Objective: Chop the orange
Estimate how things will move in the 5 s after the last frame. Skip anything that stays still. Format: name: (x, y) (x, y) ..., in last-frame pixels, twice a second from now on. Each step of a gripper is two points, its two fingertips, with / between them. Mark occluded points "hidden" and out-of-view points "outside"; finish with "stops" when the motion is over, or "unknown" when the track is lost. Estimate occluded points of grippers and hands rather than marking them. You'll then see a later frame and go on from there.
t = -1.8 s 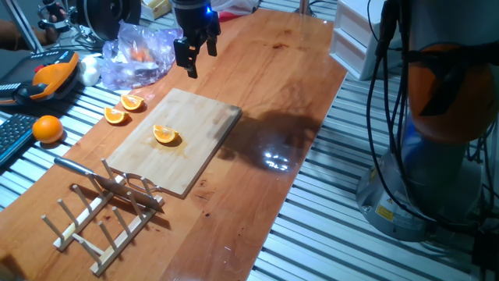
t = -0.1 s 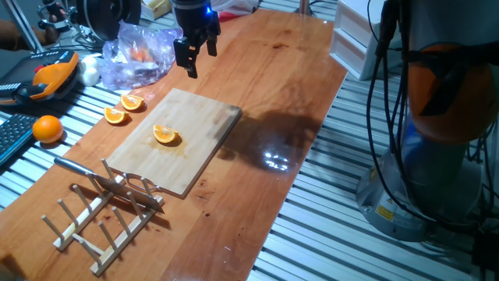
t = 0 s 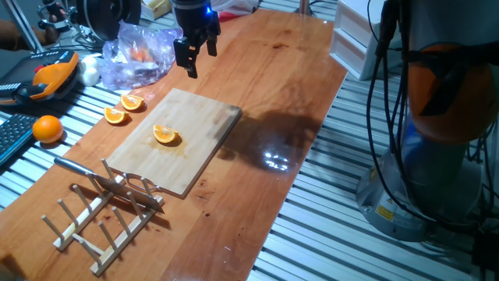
gripper: (193, 76)/(212, 56) (193, 76)/(212, 56) (193, 76)/(212, 56) (194, 75)/(211, 58) (200, 75)/(207, 64) (204, 71)/(205, 70) (204, 71)/(204, 71) (204, 70)/(204, 70) (193, 68)/(193, 68) (172, 79)/(172, 79) (170, 104)/(170, 104)

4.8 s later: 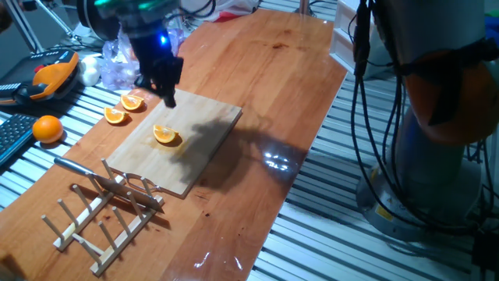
steel cleaver: (112, 186) (112, 186) (112, 186) (112, 186) (112, 186) (112, 186) (112, 186) (112, 186) (112, 186) (112, 184) (110, 172)
gripper: (170, 105)/(170, 105) (157, 121)/(157, 121) (153, 125)/(153, 125) (143, 127)/(143, 127) (118, 149)/(123, 144) (98, 171)/(110, 158) (97, 184)/(112, 167) (101, 190)/(115, 174) (107, 190)/(115, 180) (113, 185)/(114, 183) (109, 170)/(110, 169)

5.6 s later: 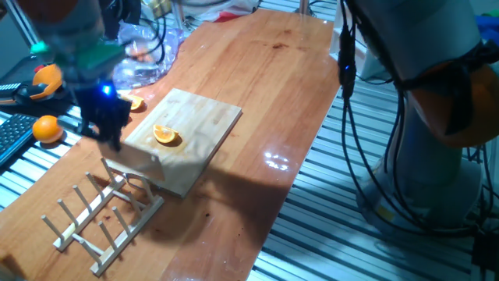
steel cleaver: (118, 151) (126, 129) (143, 126) (153, 120) (155, 121) (155, 113) (155, 110) (156, 112) (156, 114) stops
gripper: (114, 150)/(115, 149) (124, 124)/(125, 124) (141, 121)/(142, 120) (154, 116)/(154, 115) (153, 117)/(153, 117) (153, 116)/(153, 115) (154, 100)/(155, 100) (154, 107)/(155, 107) (154, 111)/(154, 110) stops

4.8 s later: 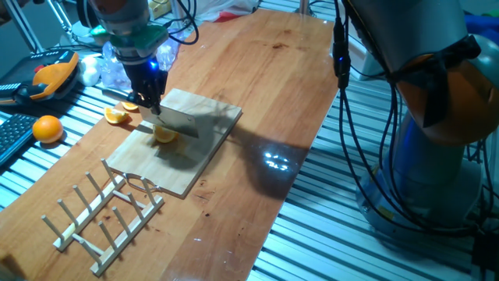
steel cleaver: (157, 116) (158, 116) (159, 117) (160, 117) (160, 118) (159, 119) (160, 121) (161, 124) (161, 126) stops
gripper: (155, 112)/(156, 112) (156, 113)/(156, 112) (156, 114)/(157, 113) (157, 115)/(158, 114) (157, 115)/(157, 115) (158, 118)/(158, 118) (159, 120)/(159, 120) (160, 123)/(161, 122) (161, 126)/(162, 125) (163, 129)/(163, 129) (161, 130)/(162, 130)

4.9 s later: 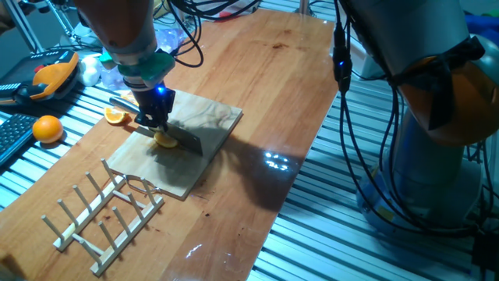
steel cleaver: (161, 130) (160, 130) (159, 130) (158, 129) (157, 129) (155, 128) (154, 127) (152, 127) (150, 127) stops
gripper: (162, 130)/(163, 130) (159, 130)/(159, 130) (156, 130)/(157, 130) (160, 130)/(160, 129) (155, 128)/(156, 127) (153, 128)/(154, 128) (156, 126)/(156, 126) (149, 119)/(150, 119) (144, 125)/(145, 125) stops

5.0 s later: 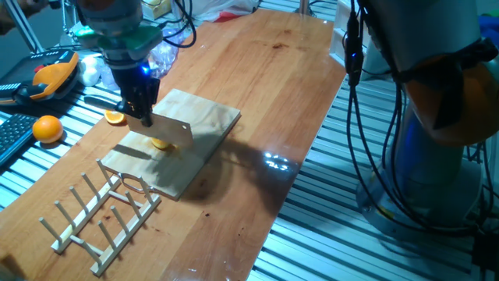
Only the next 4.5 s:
steel cleaver: (148, 125) (137, 130) (125, 136) (116, 142) (115, 150) (115, 156) (115, 162) (115, 167) (115, 171) (115, 176)
gripper: (146, 123)/(147, 123) (142, 123)/(142, 122) (122, 125)/(123, 124) (113, 139)/(114, 138) (113, 147)/(114, 146) (114, 155)/(114, 155) (114, 162)/(114, 162) (113, 167)/(113, 167) (113, 172)/(113, 171) (114, 176)/(115, 176)

